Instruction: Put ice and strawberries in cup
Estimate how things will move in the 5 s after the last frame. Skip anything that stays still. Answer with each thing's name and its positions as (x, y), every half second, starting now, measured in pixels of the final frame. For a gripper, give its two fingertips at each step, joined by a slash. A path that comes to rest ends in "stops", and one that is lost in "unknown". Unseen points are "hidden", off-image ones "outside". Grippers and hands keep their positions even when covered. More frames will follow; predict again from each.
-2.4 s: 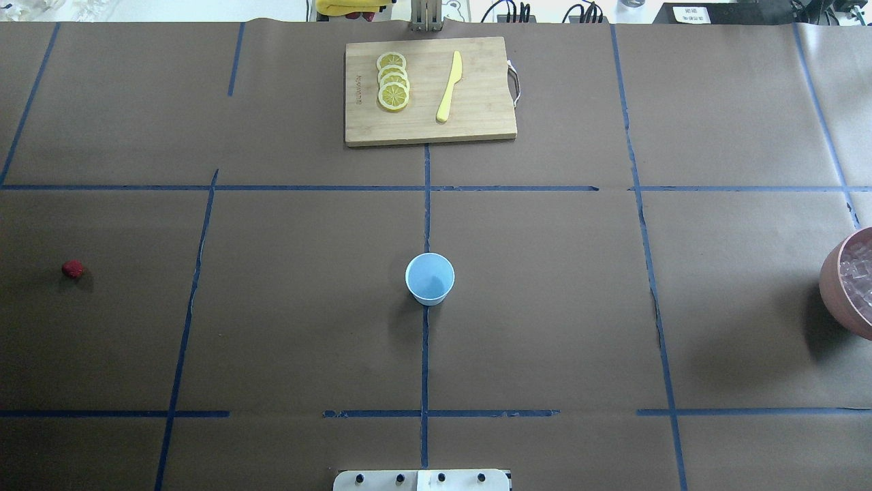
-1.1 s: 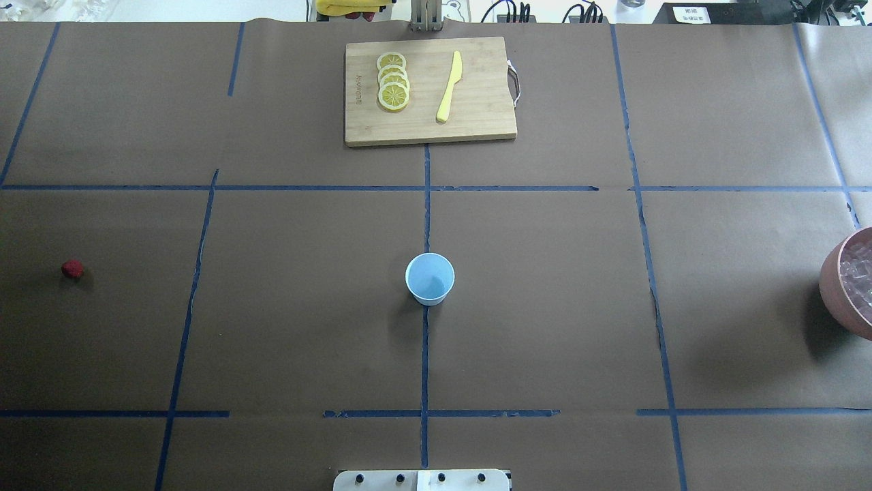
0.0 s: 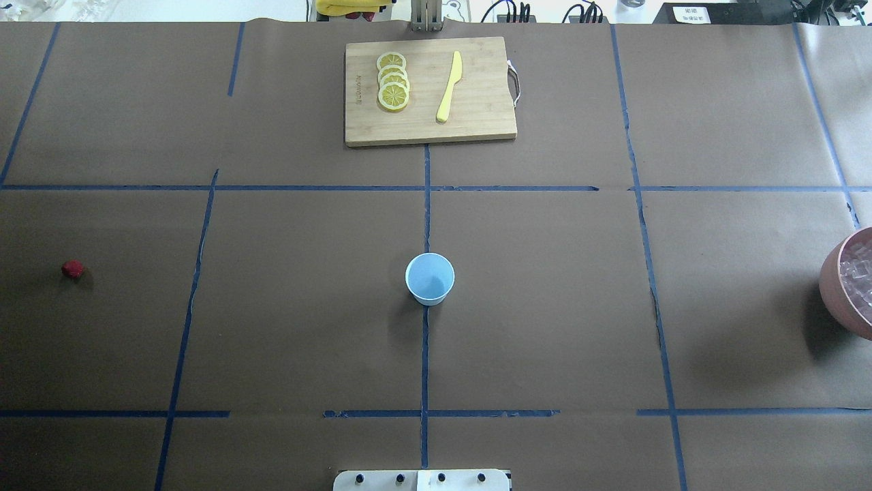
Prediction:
clear ice cube: hidden hidden hidden hidden (516, 228) (449, 253) (430, 266) (428, 272) (423, 282) (422, 289) (422, 289)
robot's right gripper: outside outside (801, 167)/(815, 162) (632, 181)/(646, 179) (503, 229)/(518, 227) (432, 255)/(448, 253) (422, 263)/(437, 261) (422, 268)/(437, 266) (415, 271)/(442, 268) (411, 267)/(450, 263) (488, 224)/(546, 218)

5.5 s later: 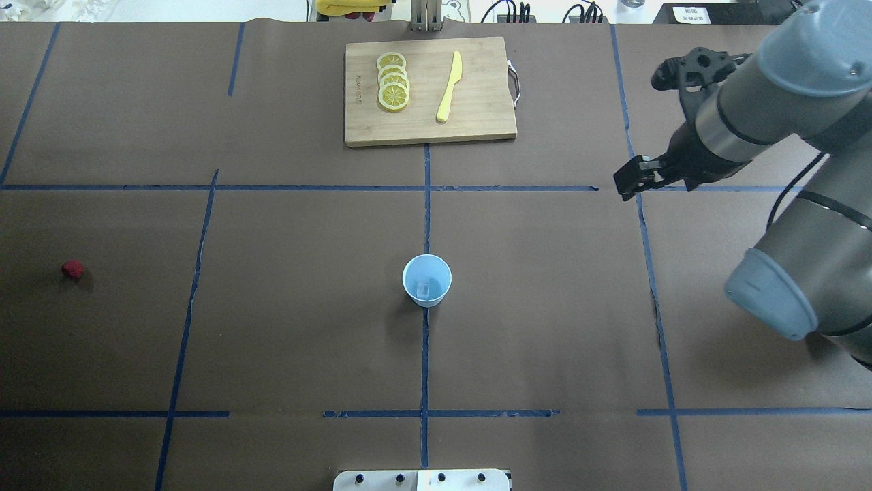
robot's right gripper: (628, 194)/(687, 185) (790, 215)/(846, 195) outside outside outside outside outside outside outside stops

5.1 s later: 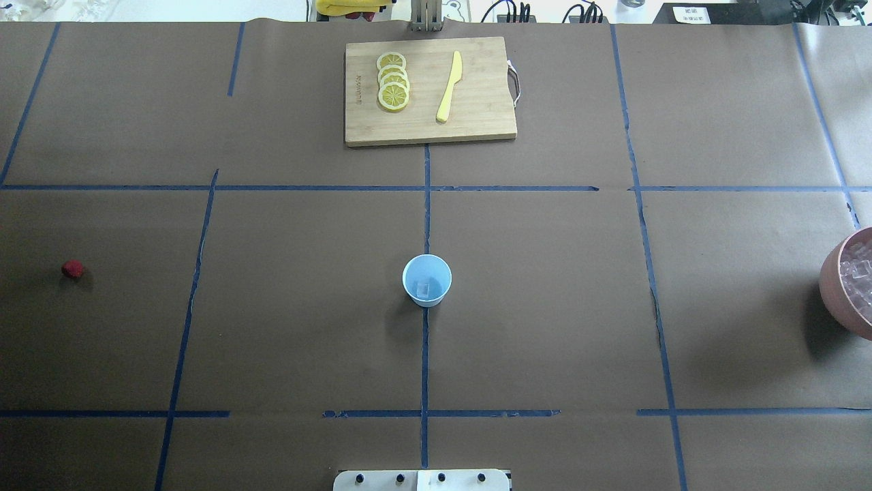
clear ice cube: hidden hidden hidden hidden hidden (838, 169) (652, 171) (516, 211) (437, 252) (428, 277) (427, 279)
robot's right gripper: outside outside outside outside outside (853, 175)/(865, 170) (644, 170)/(658, 168) (489, 217)/(503, 217) (430, 254)/(444, 254) (422, 277)/(435, 277) (419, 279)/(434, 279)

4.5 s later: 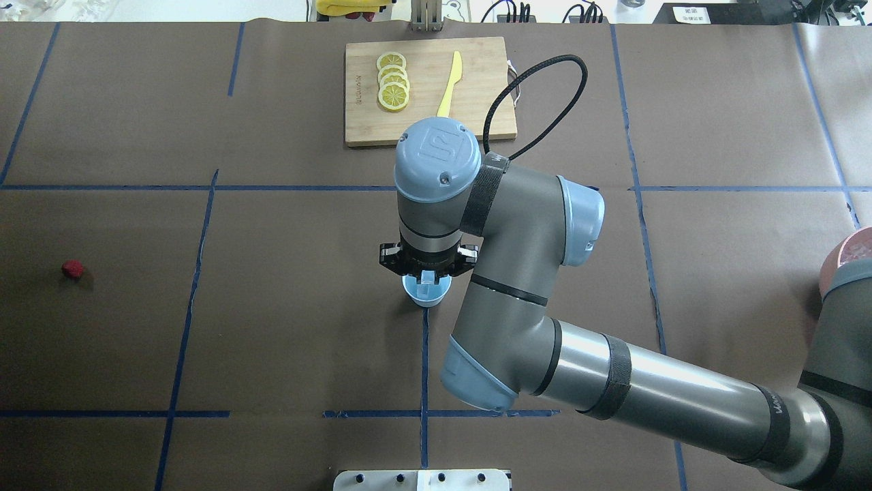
robot's right gripper: (421, 278)/(435, 278) (419, 279)/(434, 279) (408, 276)/(448, 277) (409, 264)/(458, 265) (508, 219)/(569, 220) (689, 218)/(749, 206) (851, 256)/outside outside outside outside (871, 305)/outside

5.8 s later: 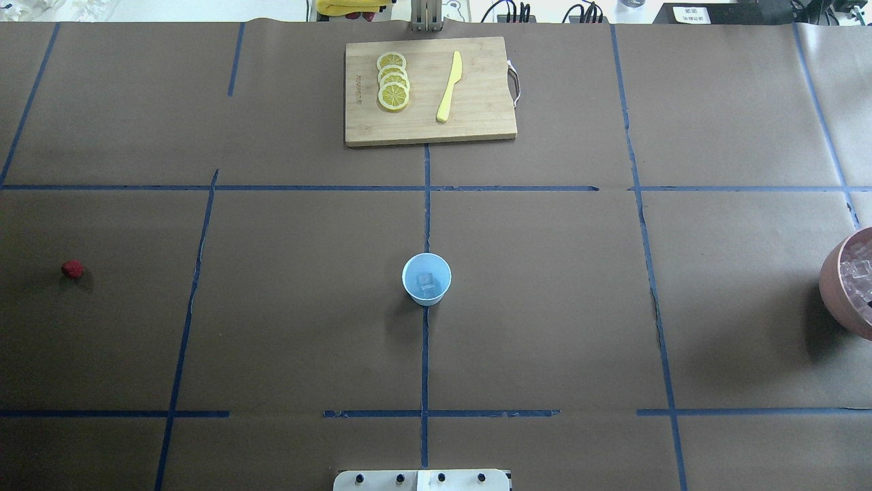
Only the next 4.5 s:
clear ice cube: hidden hidden hidden hidden hidden (756, 181) (641, 196) (513, 230) (443, 273) (435, 286)
robot's right gripper: outside outside outside outside outside (809, 203)/(820, 199) (626, 194)/(639, 193) (488, 233)/(502, 233) (436, 272)/(450, 271) (428, 284)/(441, 283)

